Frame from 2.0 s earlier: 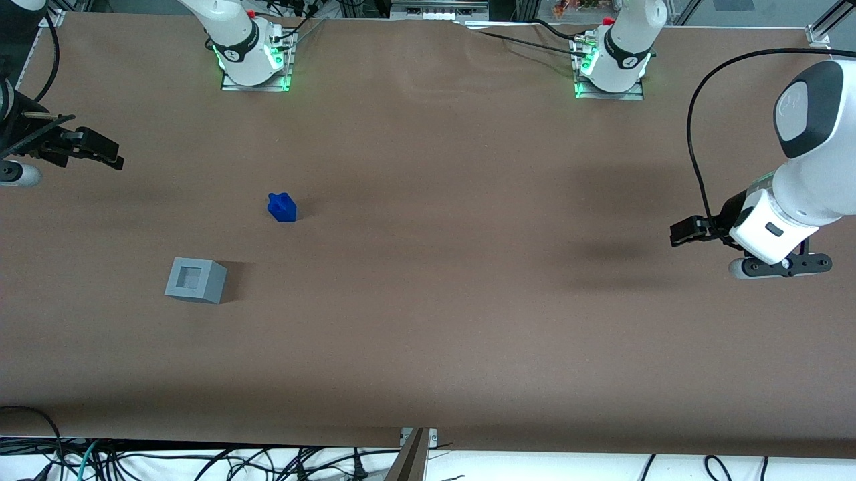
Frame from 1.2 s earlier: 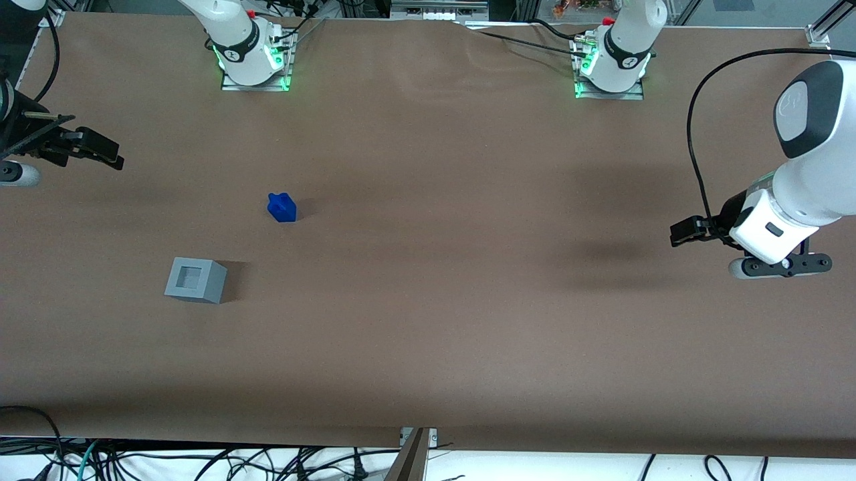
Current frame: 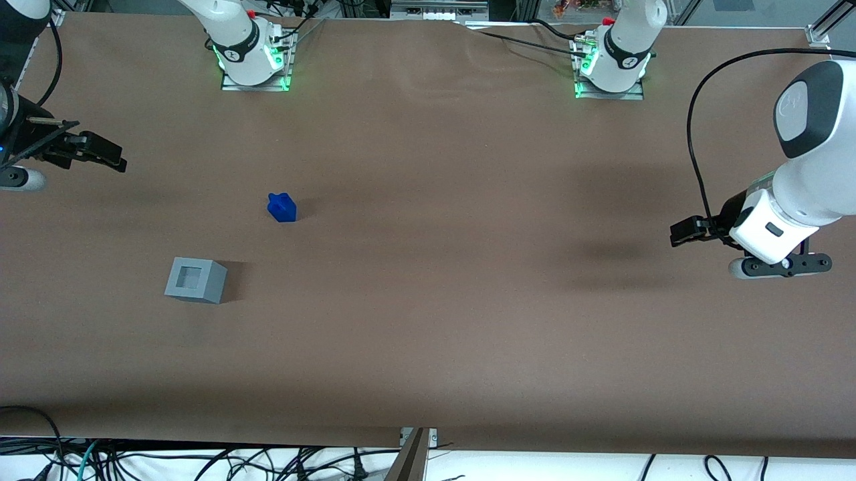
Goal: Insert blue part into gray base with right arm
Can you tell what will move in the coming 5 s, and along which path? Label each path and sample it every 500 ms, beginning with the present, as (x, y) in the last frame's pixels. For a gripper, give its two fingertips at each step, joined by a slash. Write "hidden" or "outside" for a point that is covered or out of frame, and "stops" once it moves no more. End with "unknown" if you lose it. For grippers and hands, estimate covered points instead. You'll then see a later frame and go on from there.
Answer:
gripper: (72, 165)/(122, 168) (75, 167)/(125, 170) (75, 167)/(125, 170) (76, 167)/(125, 170) (84, 171)/(132, 174) (84, 171)/(133, 174) (84, 171)/(133, 174) (125, 178)/(173, 176) (194, 194)/(237, 194) (242, 203)/(279, 205) (259, 209)/(293, 210)

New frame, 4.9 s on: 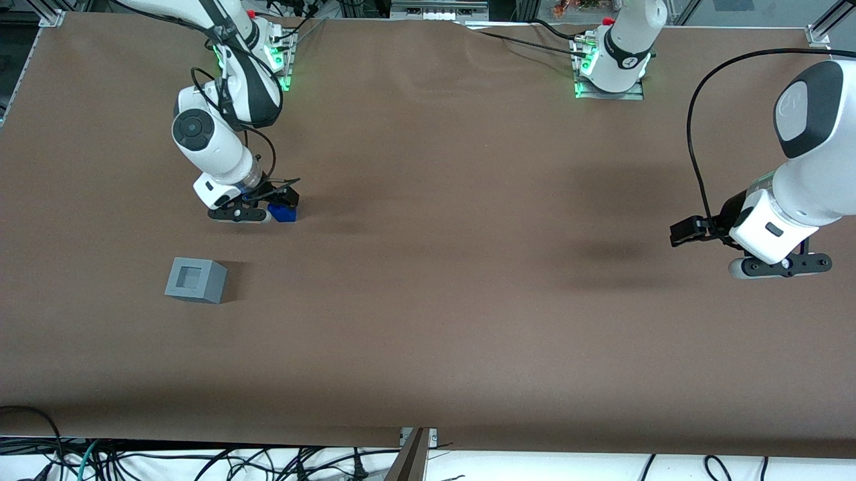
blue part: (282, 207) (282, 207) (280, 208) (251, 219) (195, 257) (176, 271) stops
gripper: (257, 207)/(291, 209) (265, 208)/(297, 209) (274, 211)/(292, 211) (236, 217)/(256, 217) (172, 260)/(194, 260) (163, 273)/(183, 274) stops

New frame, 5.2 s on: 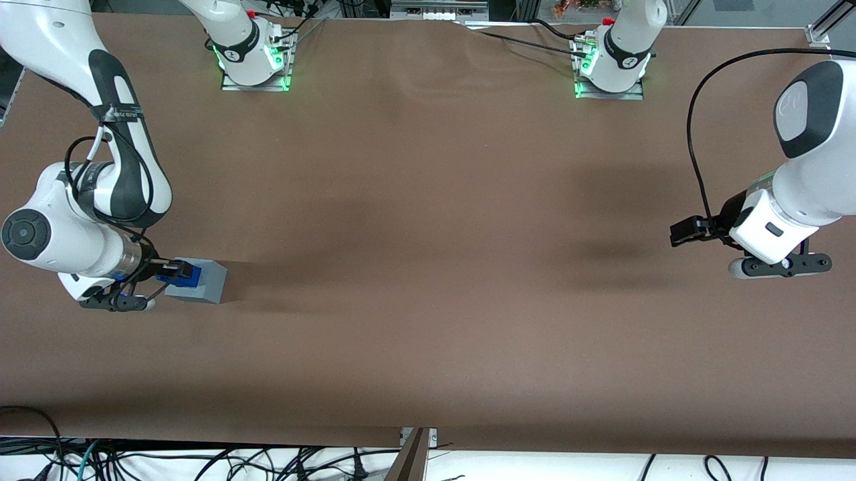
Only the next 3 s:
gripper: (169, 274)/(189, 275) (170, 275)/(190, 276) (171, 275)/(191, 276) (173, 275)/(193, 276) (160, 275)/(197, 276) (128, 244)/(170, 245) (80, 199)/(130, 199)

